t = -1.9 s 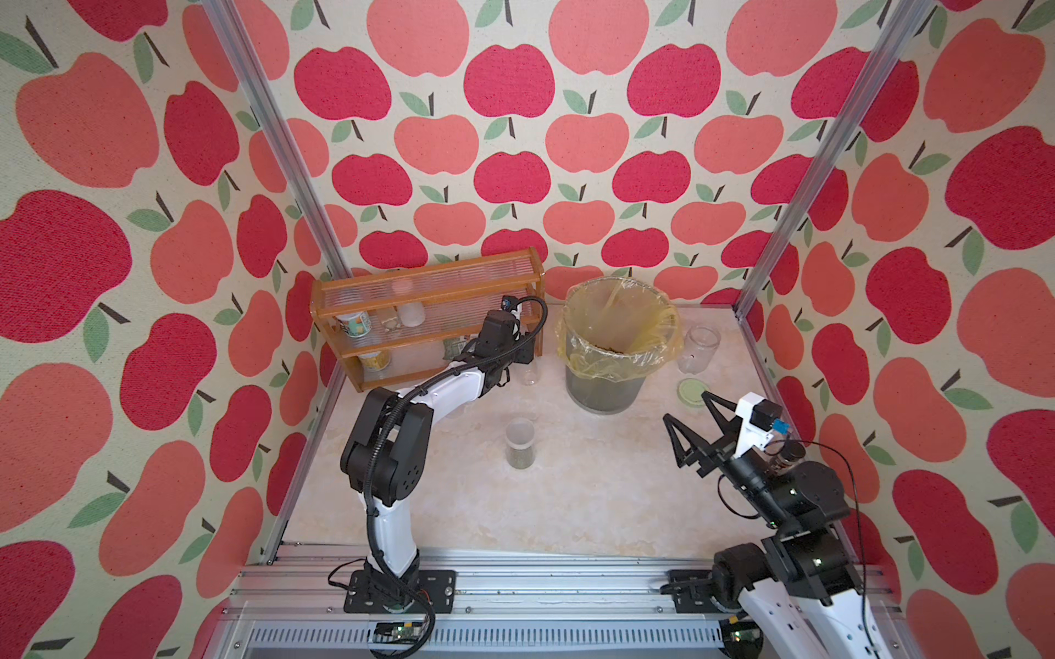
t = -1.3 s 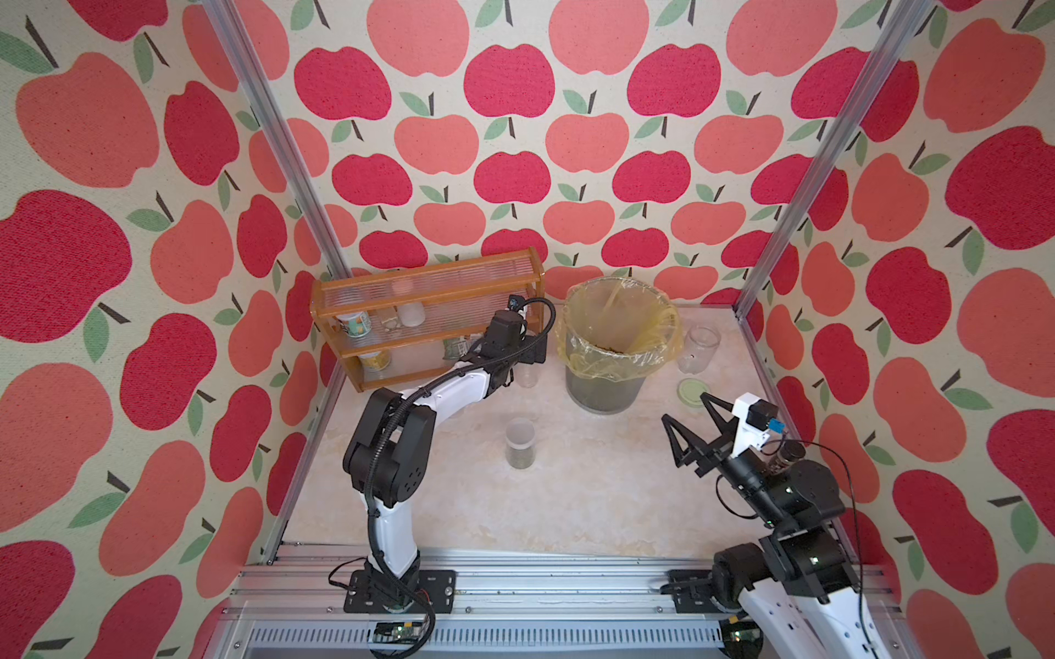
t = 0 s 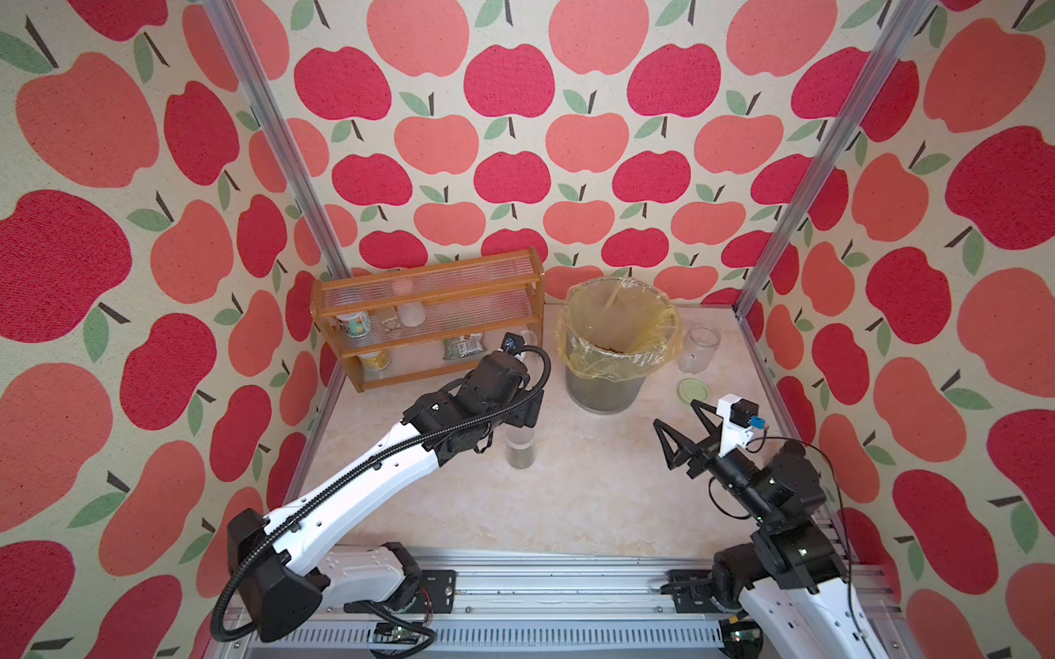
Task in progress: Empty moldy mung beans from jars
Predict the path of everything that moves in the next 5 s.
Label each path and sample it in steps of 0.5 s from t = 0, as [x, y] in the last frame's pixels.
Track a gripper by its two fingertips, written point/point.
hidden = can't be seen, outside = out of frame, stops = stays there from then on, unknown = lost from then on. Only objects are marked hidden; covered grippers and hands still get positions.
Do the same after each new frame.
clear jar of mung beans: [521, 445] [521, 445] [521, 445] [521, 445] [521, 445] [521, 445] [519, 444] [518, 430] [527, 372] [563, 329] [593, 310]
clear jar lid: [521, 432] hidden hidden hidden hidden hidden hidden hidden [518, 344] [548, 320] [575, 298]
robot's left gripper: [495, 381]/[537, 394] [502, 416]/[541, 426] [507, 427]/[539, 434] [508, 427]/[536, 433] [508, 425]/[536, 431] [500, 430]/[534, 438] [500, 433]/[532, 440] [499, 431]/[527, 437] [488, 372]/[519, 375] [537, 308]/[568, 312] [563, 290]/[593, 295]
robot's right gripper: [655, 421]/[691, 403] [653, 423]/[686, 408] [650, 422]/[684, 408] [650, 422]/[684, 408] [650, 422]/[684, 408] [651, 422]/[684, 408] [650, 422]/[684, 408] [651, 423]/[685, 408] [647, 421]/[678, 400] [646, 390]/[679, 363] [643, 383]/[675, 353]

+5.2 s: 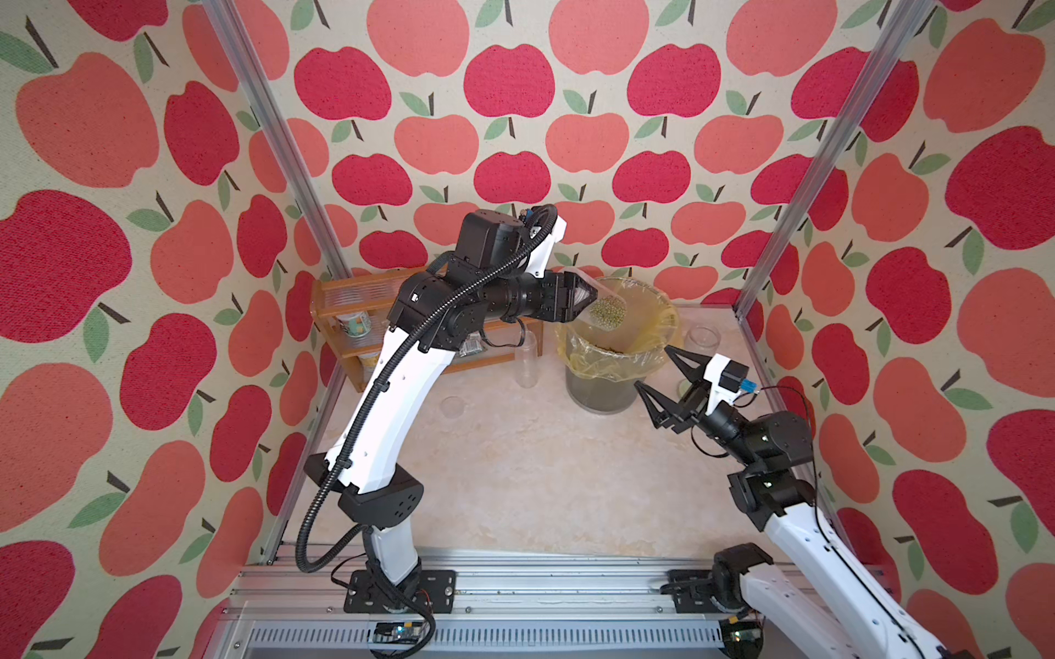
clear jar of mung beans: [598, 306] [612, 317] [622, 320] [628, 321] [626, 320] [624, 319] [623, 318] [624, 317] stops
clear jar lid: [579, 295] [589, 302] [597, 303] [603, 305] [601, 304] [598, 302] [597, 301] [598, 300] [598, 300] stops
robot's left gripper: [565, 290]/[595, 295] [582, 303]/[609, 307] [591, 307]/[615, 309] [599, 314]/[622, 314] [601, 314]/[622, 312] [596, 313]/[617, 312] [594, 313]/[615, 311] [596, 311]/[616, 309] [597, 313]/[616, 310] [595, 315]/[621, 313] [577, 318]/[611, 330]
robot's right gripper: [637, 382]/[666, 348] [626, 357]/[654, 322] [617, 344]/[643, 307] [612, 337]/[636, 301] [612, 336]/[635, 300] [613, 339]/[635, 301] [613, 343]/[634, 303] [613, 340]/[627, 308] [613, 340]/[625, 311] [617, 332]/[630, 306] [623, 330]/[636, 306]

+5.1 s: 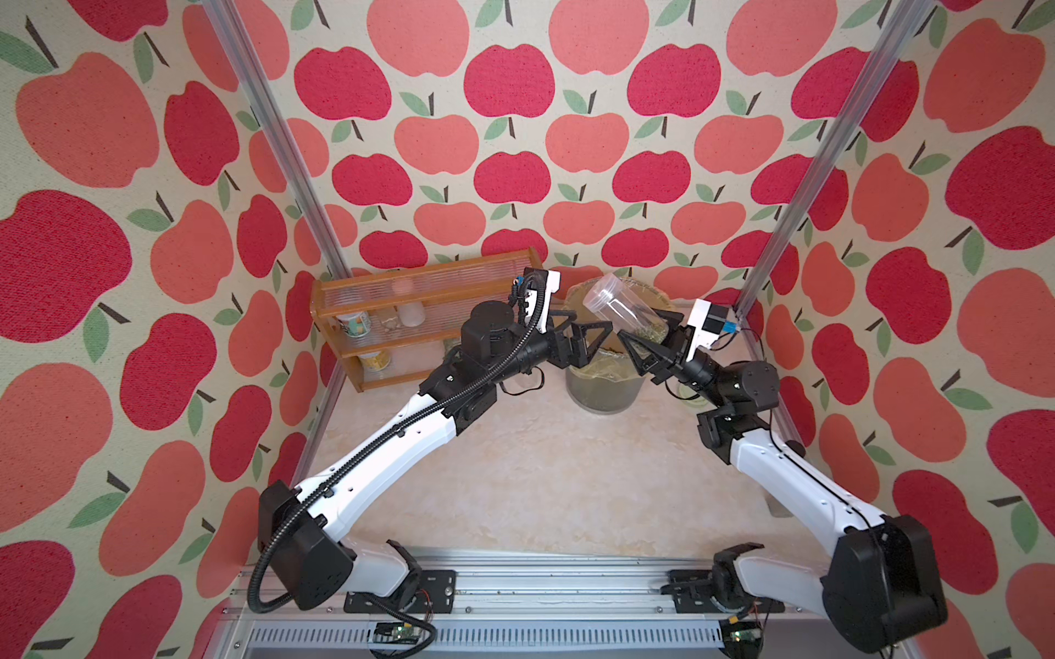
clear jar of mung beans: [626, 310] [615, 323] [613, 325] [613, 325] [613, 325] [620, 324] [630, 323] stops
clear jar lid: [602, 293] [588, 305] [587, 306] [587, 306] [587, 306] [595, 304] [610, 301] [623, 311] [620, 306] stops
robot's left gripper: [576, 314]/[610, 325] [570, 293]/[596, 300] [583, 292]/[597, 294] [588, 291]/[605, 289] [589, 292]/[601, 288] [595, 293]/[607, 286] [604, 296]/[625, 287] [614, 309]/[646, 298] [588, 291]/[619, 292] [583, 298]/[608, 299] [603, 303]/[621, 299]
robot's right gripper: [620, 331]/[633, 308] [606, 343]/[618, 320] [605, 341]/[617, 320] [606, 340]/[618, 318] [605, 338]/[617, 317] [606, 337]/[620, 318] [615, 344]/[635, 321] [622, 350]/[645, 326] stops

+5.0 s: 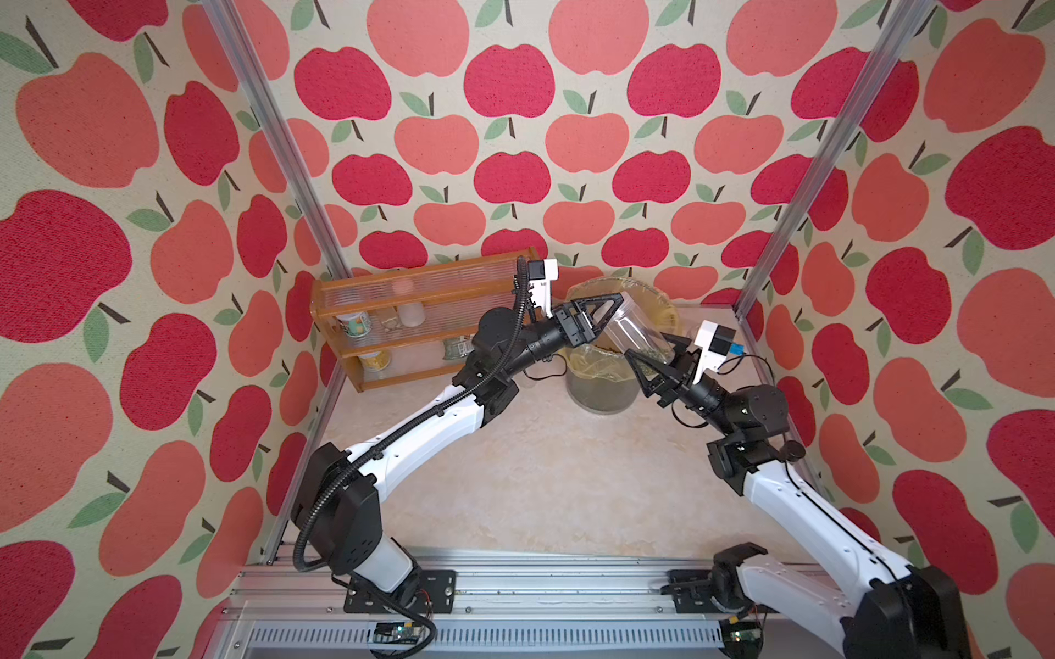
robot's left gripper: [603, 302]/[621, 298] [614, 302]/[628, 298] [617, 303]/[630, 298] [620, 303]/[639, 293] [615, 308]/[647, 298] [579, 296]/[606, 295] [600, 302]/[621, 307] [608, 303]/[625, 304] [619, 300]/[633, 299] stops

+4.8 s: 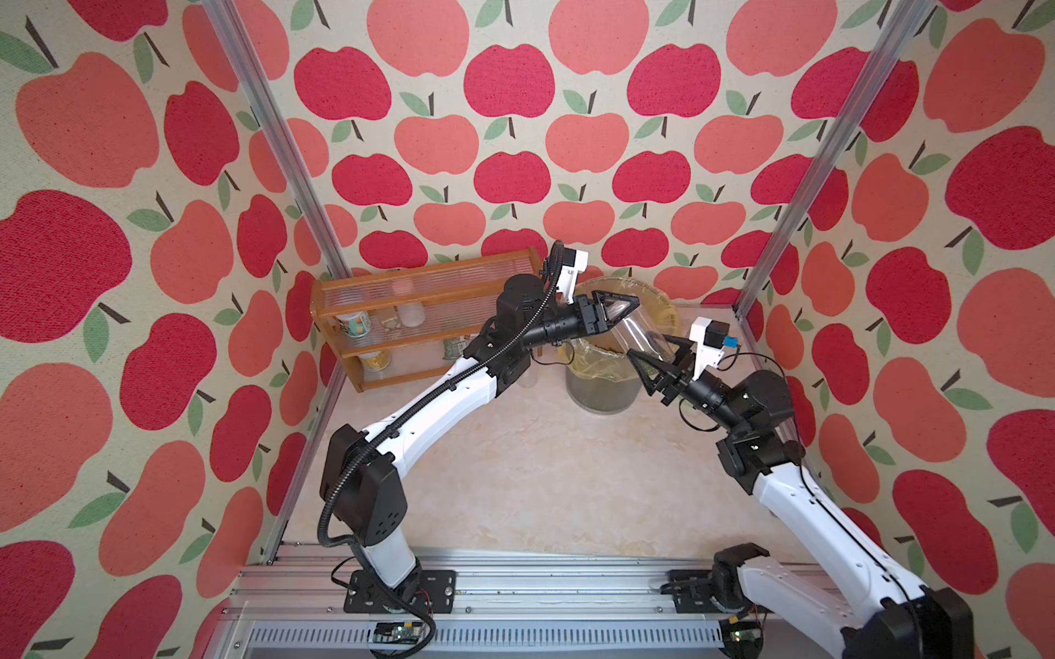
robot's left gripper: [622, 308]/[638, 303] [619, 300]/[640, 290] [609, 307]/[643, 305] [564, 294]/[595, 301] [576, 301]/[598, 320] [590, 301]/[610, 318] [602, 298]/[619, 312] [614, 303]/[626, 313] [615, 301]/[633, 306] [608, 307]/[632, 303] [613, 307]/[639, 300]

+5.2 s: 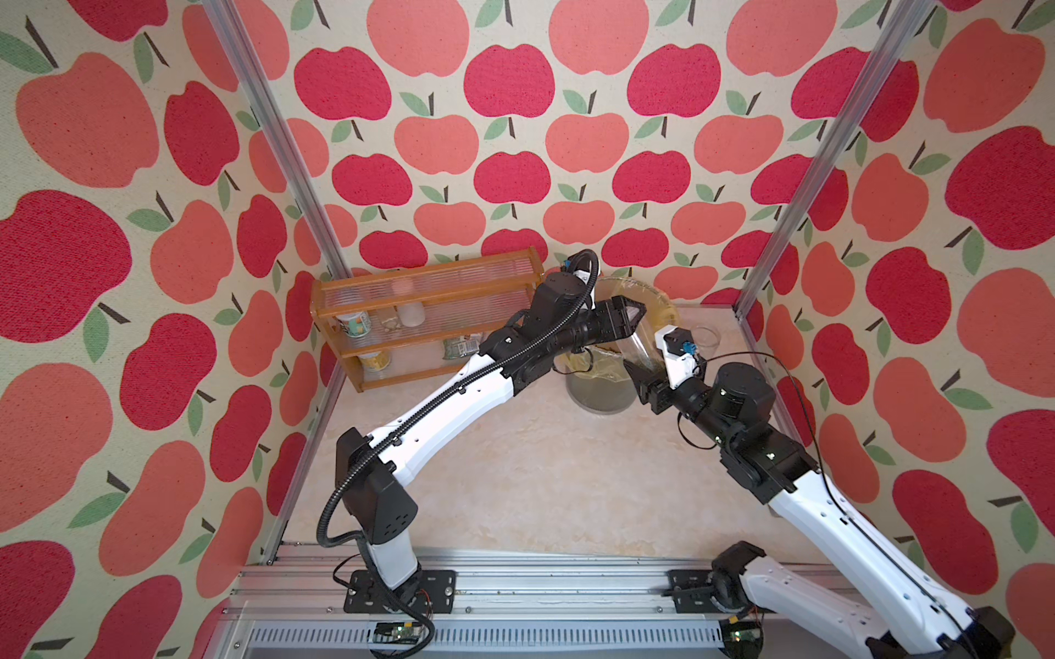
clear jar lid: [628, 315] [635, 318] [641, 303] [635, 303] [633, 301] [633, 301] [633, 301] [633, 303] [636, 306] [626, 304] [591, 298]
robot's left gripper: [615, 315]/[643, 308] [589, 297]/[630, 298] [582, 305]/[616, 313] [601, 307]/[629, 317] [610, 302]/[634, 311] [618, 297]/[638, 304] [631, 299]/[649, 305] [635, 300]/[651, 305] [632, 307]/[653, 307] [620, 292]/[647, 287] [590, 292]/[616, 284]

